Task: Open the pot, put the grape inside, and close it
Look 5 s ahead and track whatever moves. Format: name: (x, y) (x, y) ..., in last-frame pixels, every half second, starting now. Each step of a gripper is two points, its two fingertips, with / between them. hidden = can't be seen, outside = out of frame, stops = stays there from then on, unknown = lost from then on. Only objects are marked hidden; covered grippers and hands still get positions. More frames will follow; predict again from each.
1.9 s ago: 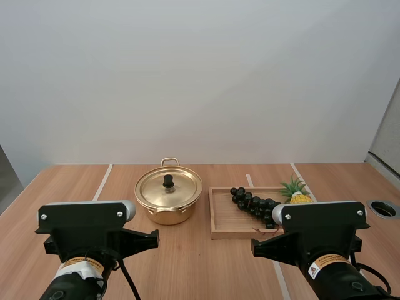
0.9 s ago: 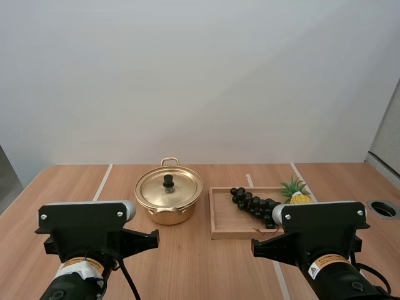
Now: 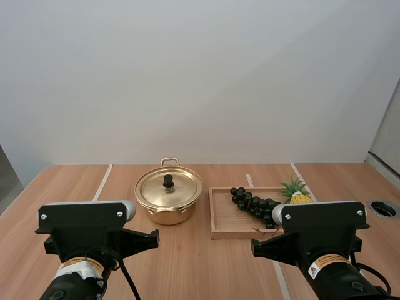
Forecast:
robot's left gripper: (118, 214)/(118, 214) (118, 214)/(118, 214) (96, 149)/(96, 149) (12, 26)/(12, 26) outside outside outside/(122, 7) (129, 85)/(156, 105) (145, 120)/(161, 139) (163, 142)/(171, 161) (160, 159)/(169, 177)
robot's right gripper: (288, 224)/(288, 224) (284, 225)/(284, 225) (295, 178)/(295, 178) (348, 72)/(348, 72) (317, 20)/(317, 20) (296, 38)/(296, 38) (276, 37)/(317, 38) (271, 50)/(312, 43) (255, 88)/(292, 77) (255, 98)/(291, 87) (255, 99)/(290, 86)

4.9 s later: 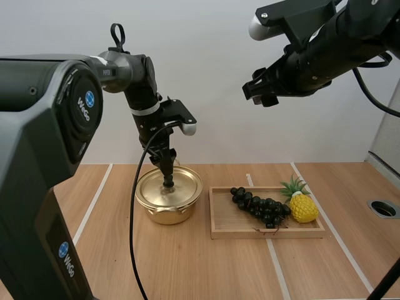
gold pot lid with black knob: (169, 187) (169, 187) (169, 187) (169, 187) (169, 169) (161, 41) hidden hidden hidden hidden hidden
robot's left gripper: (160, 155)/(169, 174) (164, 161)/(173, 179) (165, 175)/(174, 192) (167, 180)/(172, 188) (168, 159)/(172, 165) (151, 24)/(161, 33) outside outside outside outside outside
robot's right gripper: (255, 98)/(290, 86) (255, 99)/(290, 86) (255, 102)/(290, 89) (255, 102)/(290, 89) (255, 102)/(290, 89) (255, 100)/(290, 84) (259, 133)/(282, 106) (249, 169)/(263, 149) (255, 196)/(266, 178) (255, 214)/(265, 197) (254, 218)/(263, 201)

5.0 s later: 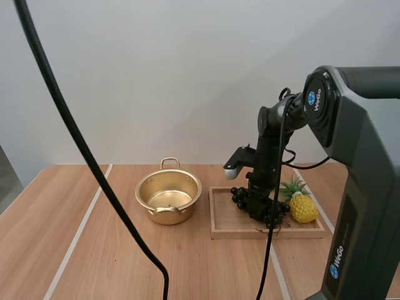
bunch of dark grapes: (261, 208) (256, 205) (255, 183) (234, 140) (188, 132) (157, 160) (165, 178) (169, 179) (168, 185) (170, 192) (168, 193)
robot's right gripper: (254, 218)/(263, 201) (255, 220)/(262, 206) (257, 207)/(263, 198) (236, 132)/(244, 122) (167, 129)/(175, 119) (153, 164)/(160, 155) (159, 184)/(165, 176) (167, 178)/(173, 171) (165, 188)/(171, 181) (166, 200)/(172, 194) (163, 203)/(173, 193)

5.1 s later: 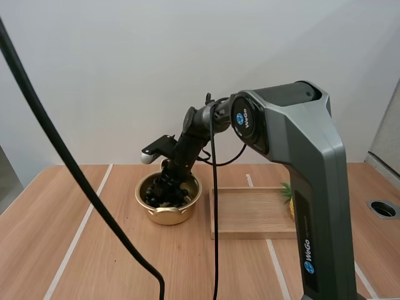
gold pot lid with black knob: hidden hidden hidden hidden hidden hidden hidden hidden hidden (143, 41) (149, 75)
robot's left gripper: outside outside outside outside outside outside outside outside outside outside (143, 93)/(151, 101)
robot's right gripper: (158, 202)/(171, 189) (148, 172)/(164, 158) (155, 163)/(170, 147) (190, 105)/(212, 90) (242, 53)/(276, 41) (286, 11)/(301, 7) (293, 22)/(293, 22) (287, 82)/(287, 82) (270, 137)/(270, 137) (268, 142)/(268, 142) (280, 141)/(280, 141)

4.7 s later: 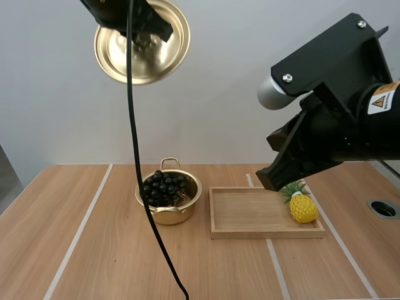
gold pot lid with black knob: (143, 41) (153, 99) (164, 157) (167, 172) (169, 179) (169, 182) (170, 185) (170, 186) (169, 186) (167, 186) (163, 181)
robot's left gripper: (130, 26)/(143, 33) (147, 116)/(154, 124) (162, 148)/(167, 154) (165, 164)/(170, 170) (166, 172)/(171, 177) (167, 173)/(172, 178) (167, 179)/(172, 184) (165, 179)/(170, 184) (163, 179)/(168, 184) (161, 178)/(169, 186) (151, 138)/(167, 153)
robot's right gripper: (271, 142)/(271, 142) (279, 147)/(279, 147) (274, 172)/(274, 172) (274, 172)/(274, 172) (274, 172)/(274, 172) (274, 172)/(274, 172) (274, 172)/(274, 172) (274, 172)/(274, 172) stops

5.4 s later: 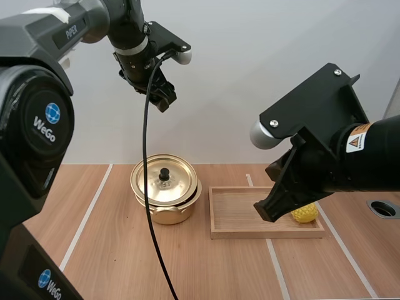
gold pot lid with black knob: (164, 180) (164, 180) (164, 180) (164, 180) (163, 179) (163, 179) (165, 182) (167, 185) stops
robot's left gripper: (145, 90)/(165, 108) (153, 152)/(172, 166) (155, 165)/(173, 178) (157, 165)/(174, 179) (161, 169)/(168, 175) (160, 163)/(167, 168) (164, 165)/(171, 170) (164, 175)/(171, 179) (167, 177)/(173, 182) (167, 177)/(174, 182) (165, 158)/(183, 170)

